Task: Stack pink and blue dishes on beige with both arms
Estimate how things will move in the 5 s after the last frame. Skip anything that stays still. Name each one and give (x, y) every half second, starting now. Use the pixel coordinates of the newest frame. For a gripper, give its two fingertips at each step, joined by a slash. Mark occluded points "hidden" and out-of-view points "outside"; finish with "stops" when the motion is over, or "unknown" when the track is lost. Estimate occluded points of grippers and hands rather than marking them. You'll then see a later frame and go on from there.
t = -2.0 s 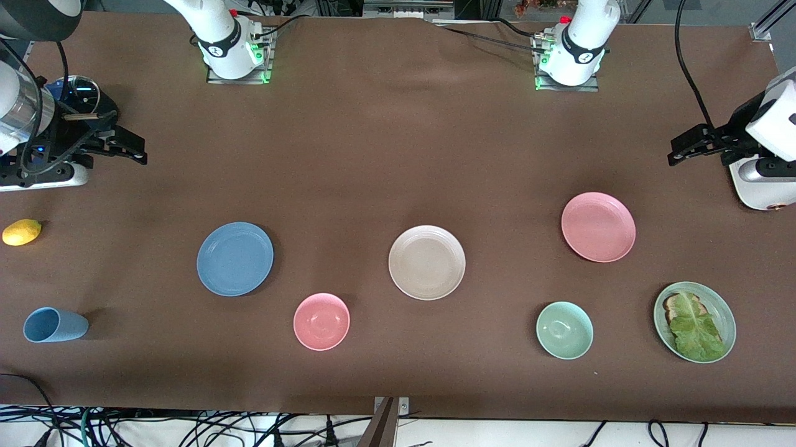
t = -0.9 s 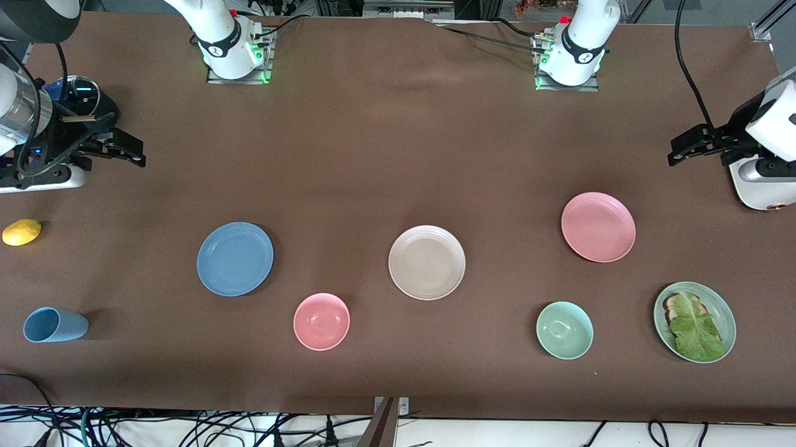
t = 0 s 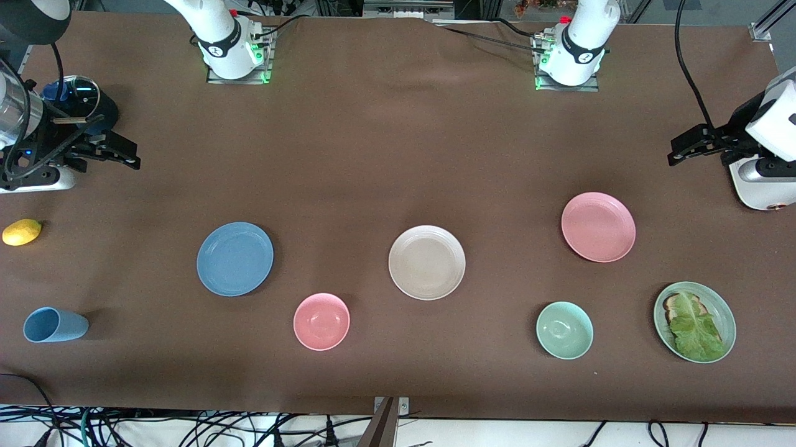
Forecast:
robot's left gripper: (671, 160)/(720, 160) (671, 160)/(720, 160) (671, 160)/(720, 160) (671, 160)/(720, 160) (686, 163)/(739, 161) (685, 177)/(738, 173) (680, 205)/(725, 200) (653, 234)/(690, 228) (642, 232)/(676, 231) (619, 224)/(651, 223) (619, 217)/(650, 220)

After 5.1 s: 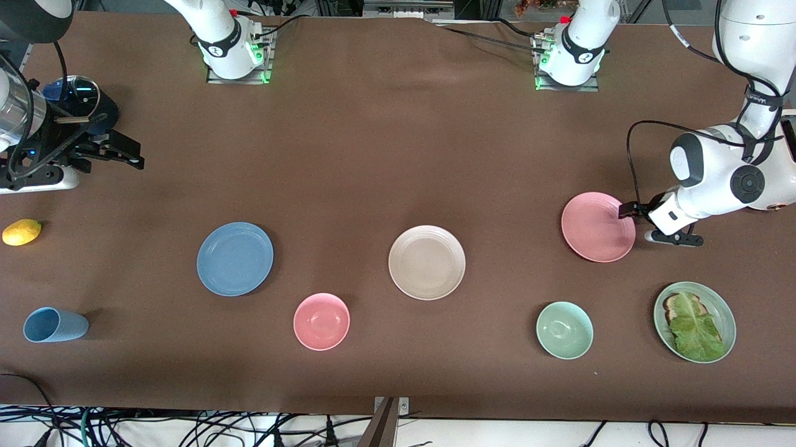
pink plate: (598, 227) (599, 225) (593, 227) (567, 235) (509, 235) (461, 238) (438, 249) (430, 259) stops
robot's left gripper: (621, 216)/(651, 220) (624, 220)/(637, 222) (629, 228)/(632, 228) (609, 233)/(611, 233) (543, 228)/(545, 228) (492, 229)/(494, 229) (468, 240)/(470, 239) (467, 252)/(469, 252) (460, 260)/(483, 256) (498, 268)/(530, 260) (561, 263)/(594, 258)

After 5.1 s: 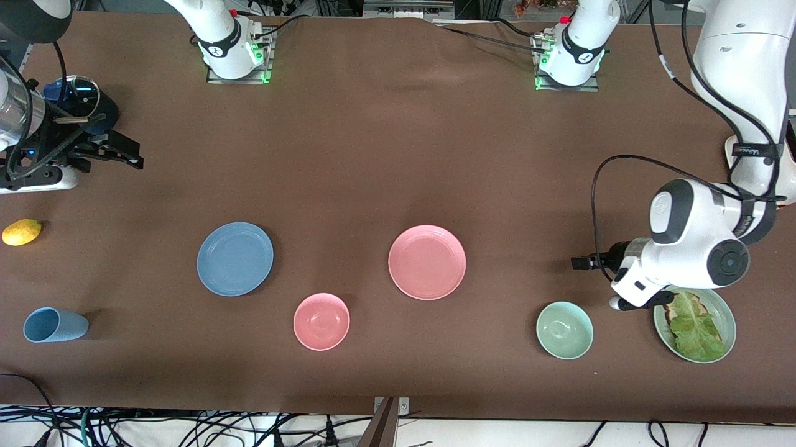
robot's left gripper: (573, 261)/(606, 256) (610, 247)/(646, 244) (637, 234)/(676, 229) (663, 219)/(707, 214) (677, 177)/(728, 177) (661, 162)/(709, 163) (663, 163)/(711, 163) stops
robot's right gripper: (91, 168)/(139, 164) (91, 168)/(139, 165) (90, 169)/(138, 166) (87, 178)/(135, 176) (85, 182)/(134, 180) (102, 205)/(148, 203) (148, 238)/(187, 234) (170, 249)/(206, 246) (165, 260)/(199, 256) (176, 262)/(202, 260) (184, 261)/(206, 260)

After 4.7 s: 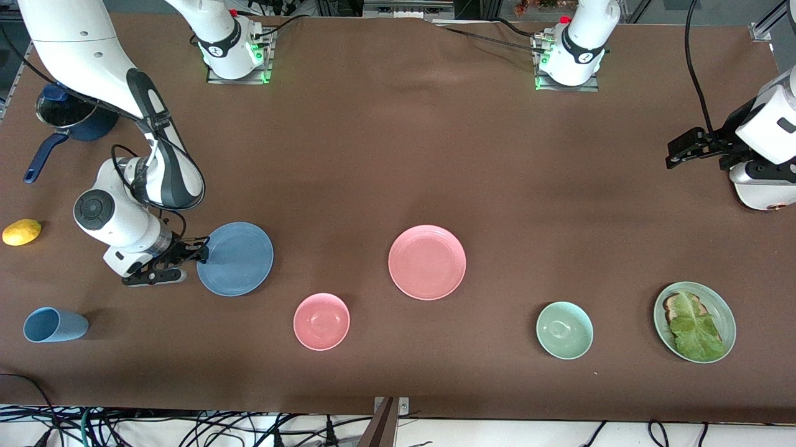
blue plate: (235, 258) (235, 258) (235, 258) (235, 258) (243, 254) (250, 251) (263, 247) (331, 240) (381, 251) (412, 248) (420, 251)
robot's right gripper: (179, 262)/(202, 260) (186, 262)/(206, 260) (191, 262)/(203, 261) (195, 261)/(200, 261) (198, 262)/(199, 261) (193, 257)/(194, 257) (216, 253)/(217, 253) (284, 243)/(286, 243) (339, 251)/(340, 251) (371, 243)/(372, 243) (387, 238)/(389, 238)

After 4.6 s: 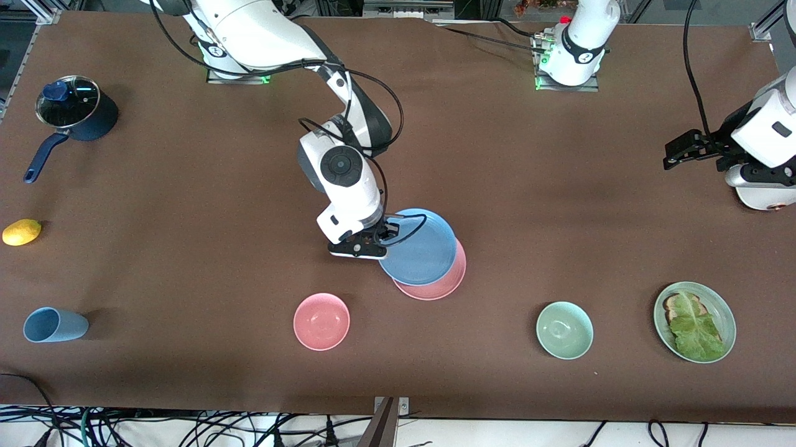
blue plate: (417, 247) (421, 252) (425, 256) stops
robot's right gripper: (375, 240)/(376, 240) (389, 238)/(390, 239) (393, 246)/(395, 246) (390, 250)/(391, 251) (384, 252)/(392, 253) (358, 254)/(390, 262) (266, 226)/(306, 231) (148, 184)/(191, 184) (90, 163)/(137, 162) stops

